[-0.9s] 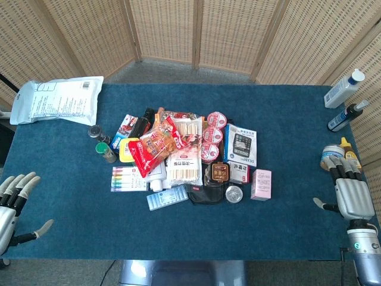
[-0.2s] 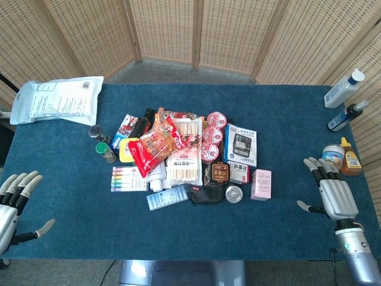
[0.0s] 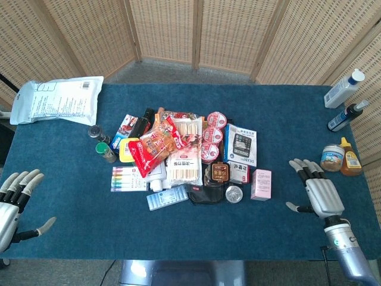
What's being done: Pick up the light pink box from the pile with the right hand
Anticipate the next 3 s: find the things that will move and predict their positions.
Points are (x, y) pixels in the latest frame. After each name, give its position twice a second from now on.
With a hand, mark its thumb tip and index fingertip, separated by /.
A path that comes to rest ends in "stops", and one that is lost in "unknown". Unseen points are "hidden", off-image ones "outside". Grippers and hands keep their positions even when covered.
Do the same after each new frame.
light pink box: (261, 185) (261, 185) (261, 185) (262, 184) (263, 178) (262, 159) (258, 136)
right robot hand: (286, 203)/(290, 161) (260, 204)/(258, 165) (257, 200)/(257, 163) (259, 198)/(258, 161) (261, 192)/(261, 154) (260, 175)/(261, 133) (257, 154)/(258, 106)

